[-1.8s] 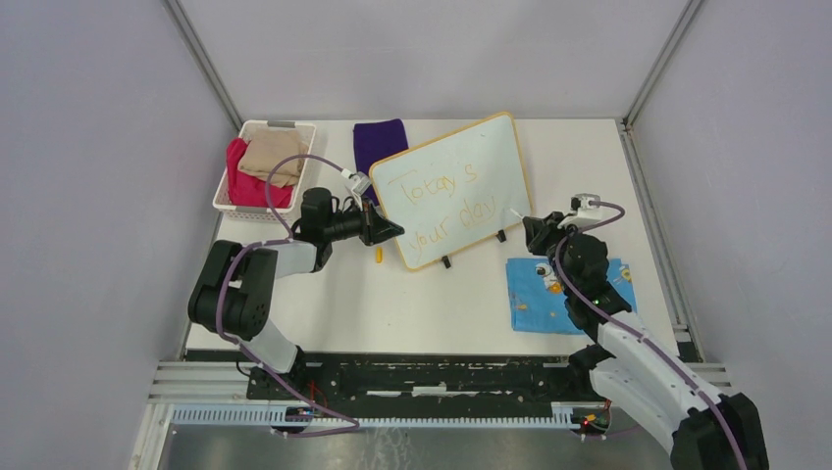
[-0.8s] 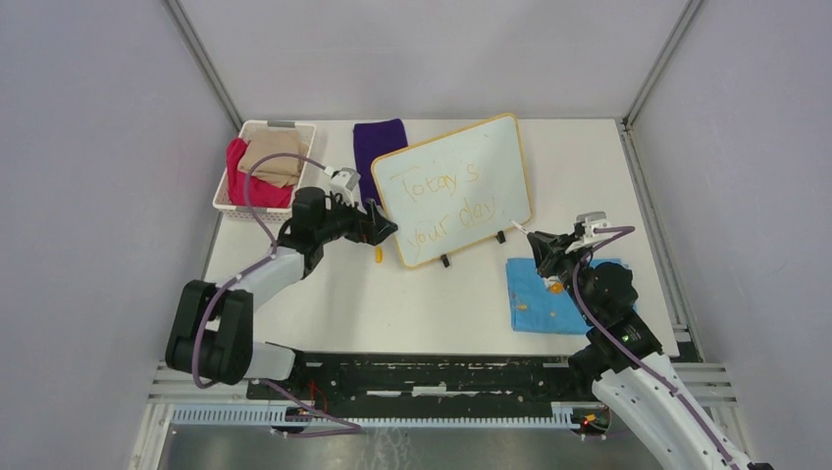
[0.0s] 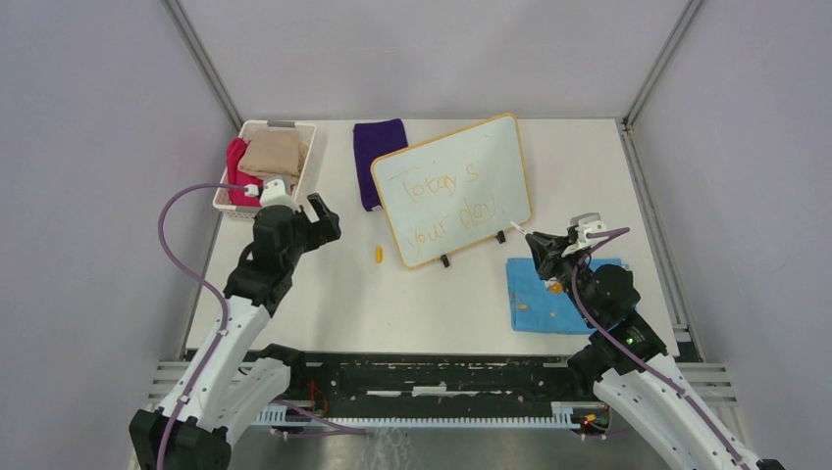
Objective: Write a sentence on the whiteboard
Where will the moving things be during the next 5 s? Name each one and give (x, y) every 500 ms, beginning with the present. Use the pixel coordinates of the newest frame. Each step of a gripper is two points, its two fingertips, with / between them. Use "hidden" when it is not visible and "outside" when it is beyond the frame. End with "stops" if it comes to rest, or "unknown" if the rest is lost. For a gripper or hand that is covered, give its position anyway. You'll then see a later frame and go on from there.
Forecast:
robot's left gripper: (301, 228)/(334, 216) (315, 246)/(344, 233) (349, 248)/(372, 242) (361, 249)/(379, 244) (368, 249)/(378, 247) (352, 260)/(363, 258) (366, 260)/(375, 257) (366, 267)/(367, 267) (362, 261)/(363, 261) (357, 256)/(365, 252) (360, 254)/(371, 250)

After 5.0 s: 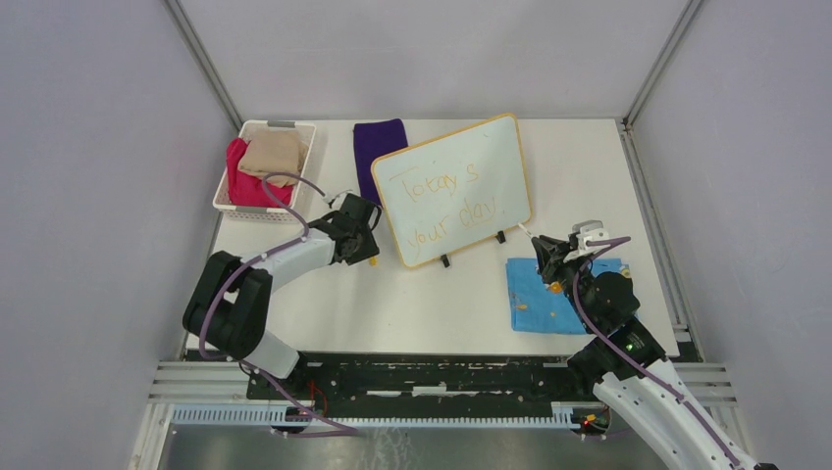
yellow marker cap: (372, 260) (370, 261) (368, 262) (367, 264) (365, 267) (363, 271) (360, 275) (361, 274) (360, 262) (356, 229) (364, 198)
white marker pen: (533, 239) (533, 239) (533, 239) (533, 239) (533, 239) (533, 239) (533, 239) (533, 239) (533, 234) (531, 222) (514, 202)
robot's left gripper: (362, 255)/(373, 251) (363, 255)/(373, 252) (361, 255)/(370, 252) (353, 260)/(362, 258) (361, 263)/(366, 262) (360, 266)/(360, 266) (354, 274)/(364, 273) (356, 275)/(364, 274) (359, 274)/(363, 273) (353, 256)/(353, 256) (370, 196)/(370, 196)
robot's right gripper: (534, 237)/(538, 236) (534, 237)/(538, 236) (534, 237)/(538, 236) (534, 237)/(538, 236) (534, 237)/(538, 236) (534, 237)/(538, 236) (534, 237)/(538, 236) (534, 237)/(538, 236) (534, 237)/(538, 236) (533, 236)/(537, 234) (519, 187)/(523, 185)

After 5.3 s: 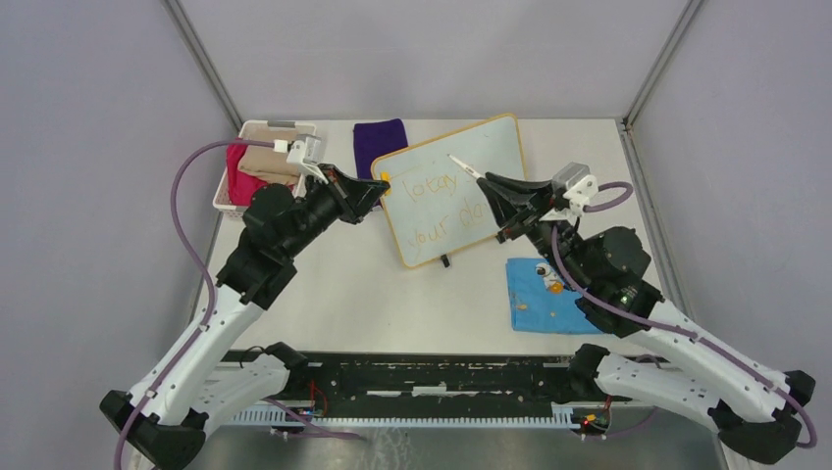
yellow marker cap: (385, 182) (371, 170) (391, 146) (392, 140) (385, 125) (389, 132) (392, 137) (393, 140) (394, 142) (397, 146) (401, 149)
white marker pen: (481, 179) (451, 250) (476, 229) (456, 223) (447, 199) (441, 202) (437, 204) stops
robot's left gripper: (386, 182)/(386, 182) (374, 171)/(374, 171) (393, 145)/(393, 145) (390, 132)/(390, 132) (385, 122)/(385, 122) (391, 132)/(391, 132) (392, 134)/(392, 134) (394, 137)/(394, 137) (394, 140)/(394, 140) (398, 143)/(398, 143) (401, 147)/(401, 147)
robot's right gripper: (480, 176)/(484, 173) (449, 251)/(453, 247) (476, 233)/(481, 231) (449, 227)/(455, 224) (444, 203)/(450, 199) (444, 204)/(449, 201) (436, 208)/(441, 205) stops

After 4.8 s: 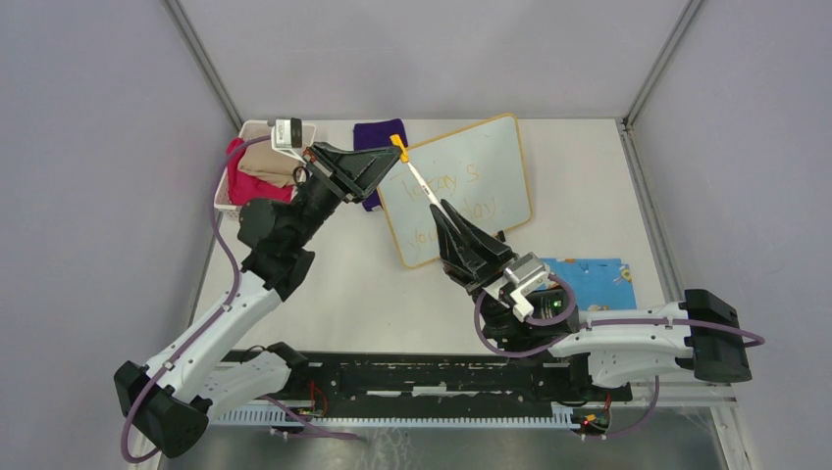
yellow marker cap: (400, 148) (403, 150) (405, 150) (408, 147) (409, 144) (409, 141) (408, 141) (407, 150) (433, 156) (437, 159) (439, 162)
white marker pen: (434, 200) (434, 199) (432, 197) (430, 193) (429, 191) (430, 188) (430, 187) (432, 193) (459, 200) (464, 204) (466, 205)
robot's left gripper: (400, 147)/(400, 147) (404, 149)/(404, 149) (407, 151)/(407, 151) (408, 146)/(408, 146) (413, 148)/(413, 148) (414, 142)/(414, 142) (414, 145)/(413, 145) (430, 165)/(426, 167) (415, 148)/(412, 156) (440, 154)/(440, 160) (438, 151)/(438, 156)
robot's right gripper: (435, 204)/(440, 201) (433, 203)/(438, 200) (430, 197)/(436, 194) (423, 191)/(429, 189) (424, 189)/(430, 186) (425, 184)/(431, 181) (424, 184)/(430, 182) (421, 189)/(427, 186) (458, 197)/(463, 194) (461, 201)/(466, 198) (463, 202)/(468, 199)

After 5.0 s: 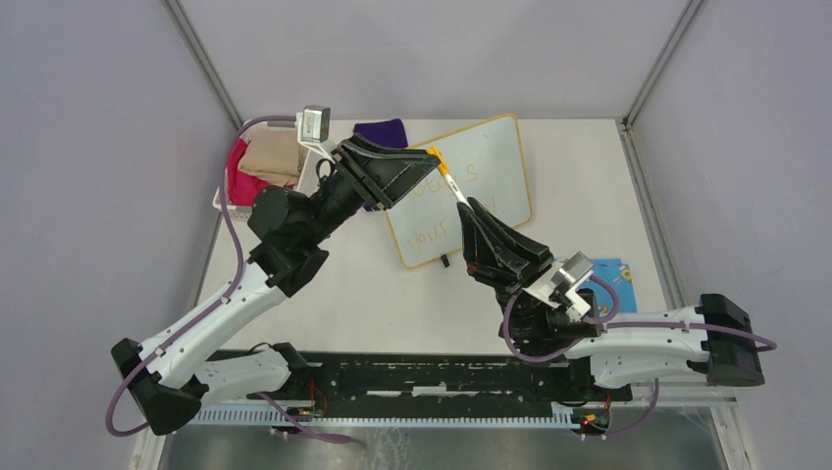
yellow marker cap: (439, 162) (439, 162) (439, 162) (438, 163) (436, 164) (432, 164) (426, 161) (425, 160) (421, 162) (428, 158) (420, 166)
white marker pen: (467, 205) (467, 205) (467, 205) (466, 206) (464, 207) (461, 207) (454, 204) (450, 204) (446, 206) (454, 203) (449, 208)
robot's left gripper: (439, 151)/(438, 156) (442, 150)/(441, 153) (444, 151)/(442, 155) (445, 153)/(443, 156) (444, 156)/(443, 157) (441, 155)/(441, 156) (436, 154)/(435, 155) (440, 155)/(440, 155) (436, 156)/(436, 157) (456, 202)/(456, 212) (437, 176)/(441, 191)
robot's right gripper: (464, 202)/(468, 199) (464, 202)/(469, 199) (466, 203)/(470, 200) (464, 205)/(468, 201) (463, 205)/(468, 202) (458, 203)/(463, 199) (451, 201)/(456, 197) (447, 200)/(452, 196) (442, 200)/(447, 197) (451, 194)/(456, 191) (444, 205)/(448, 202)

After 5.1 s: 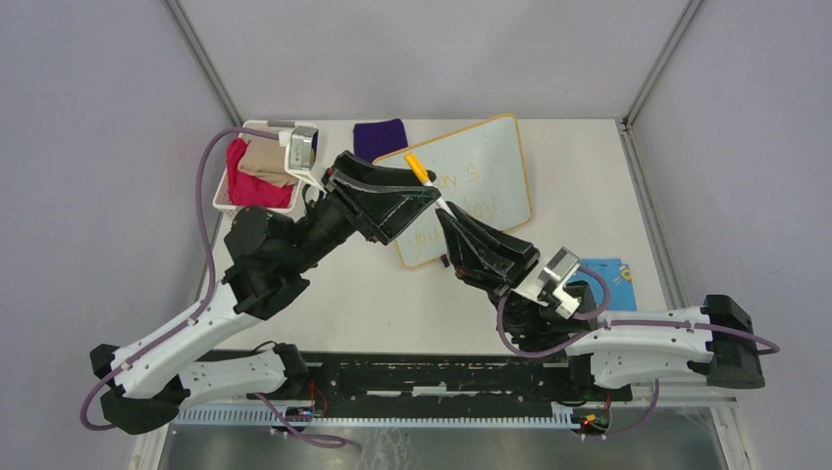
yellow marker cap: (417, 169) (408, 177) (401, 180) (379, 220) (374, 239) (382, 242) (395, 249) hidden hidden (410, 249) (412, 244)
white marker pen: (446, 210) (437, 213) (430, 218) (398, 253) (386, 269) (391, 269) (402, 268) (409, 276) (413, 276) (417, 272) (419, 269)
robot's left gripper: (434, 172)/(438, 187) (435, 176)/(438, 181) (431, 185)/(432, 186) (403, 224)/(404, 225) (402, 248)/(403, 250) (406, 249)/(407, 252) (398, 236)/(410, 257) (428, 245)/(432, 255) (430, 253)/(432, 258) (424, 258)/(429, 269) (429, 266)/(429, 266)
robot's right gripper: (442, 207)/(446, 203) (434, 214)/(438, 209) (419, 228)/(434, 211) (420, 262)/(433, 236) (398, 280)/(405, 257) (380, 284)/(383, 272) (396, 279)/(396, 278) (401, 285)/(402, 284) (405, 287)/(405, 286) (406, 277)/(406, 276) (409, 278)/(409, 277)

